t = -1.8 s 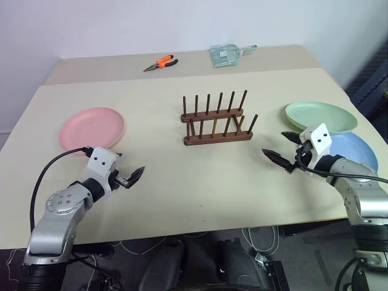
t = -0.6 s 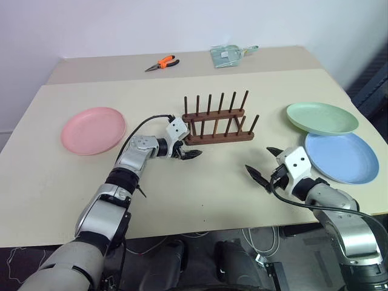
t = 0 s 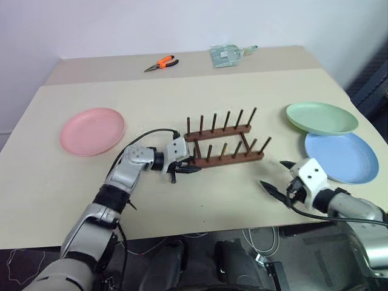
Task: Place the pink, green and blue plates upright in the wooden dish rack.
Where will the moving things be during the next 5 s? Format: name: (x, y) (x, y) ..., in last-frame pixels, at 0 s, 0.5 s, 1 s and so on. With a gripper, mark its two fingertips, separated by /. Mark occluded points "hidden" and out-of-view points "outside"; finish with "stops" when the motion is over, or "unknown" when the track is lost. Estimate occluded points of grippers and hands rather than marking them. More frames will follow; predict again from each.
wooden dish rack: (226, 142) (227, 149) (231, 148) (228, 135) (224, 127) stops
pink plate: (92, 131) (91, 132) (96, 131) (98, 130) (94, 130) (93, 130) (105, 125) (178, 58) (209, 63) (238, 69) (256, 72)
left gripper: (197, 158)/(202, 169) (184, 173)/(186, 179) (199, 178)/(201, 181) (205, 159)/(208, 162) (153, 128)/(168, 132) (101, 129)/(112, 136) (89, 135)/(92, 140) (142, 64)/(144, 68) (172, 67)/(175, 72) (121, 59)/(149, 57) (170, 121)/(189, 136)
right gripper: (259, 180)/(279, 161) (262, 184)/(269, 177) (256, 176)/(258, 173) (251, 158)/(254, 155) (239, 158)/(250, 144) (227, 162)/(243, 141) (227, 160)/(243, 138) (206, 127)/(219, 92) (212, 96)/(210, 93) (235, 99)/(234, 96) (250, 90)/(255, 88)

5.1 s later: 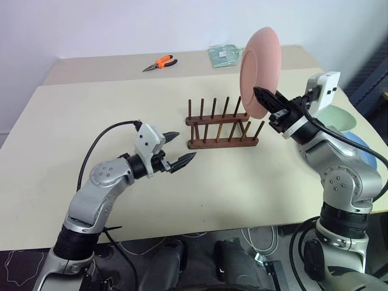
pink plate: (260, 73) (259, 88) (258, 103) stops
green plate: (321, 118) (321, 118) (321, 118) (320, 117) (326, 109) (345, 31) (259, 55) (233, 89) (228, 105) stops
left gripper: (179, 133)/(196, 152) (184, 138)/(201, 158) (189, 143)/(205, 164) (192, 145)/(208, 166) (192, 146)/(208, 167) (174, 134)/(191, 152) (165, 134)/(183, 151) (169, 137)/(187, 154) (174, 140)/(192, 158) (178, 141)/(195, 159) (185, 144)/(201, 162)
right gripper: (253, 88)/(259, 87) (278, 82)/(294, 78) (302, 76)/(329, 69) (319, 106)/(329, 99) (316, 128)/(316, 123) (330, 46)/(344, 43) (253, 61)/(262, 60) (228, 85)/(235, 84) (215, 101)/(239, 95) (284, 33)/(323, 20) (290, 150)/(315, 145)

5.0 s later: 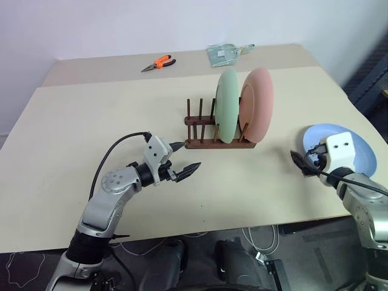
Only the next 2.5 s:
pink plate: (258, 105) (258, 105) (257, 105) (255, 105) (251, 104) (250, 104)
blue plate: (339, 153) (343, 126) (303, 19) (209, 69) (194, 89) (191, 103)
left gripper: (185, 144)/(201, 162) (179, 141)/(195, 160) (160, 131)/(178, 148) (148, 129)/(168, 144) (149, 129)/(169, 144) (152, 130)/(172, 146)
right gripper: (290, 150)/(315, 145) (318, 121)/(323, 117) (302, 7)/(311, 7) (206, 44)/(212, 44) (192, 61)/(199, 61) (184, 56)/(203, 61)

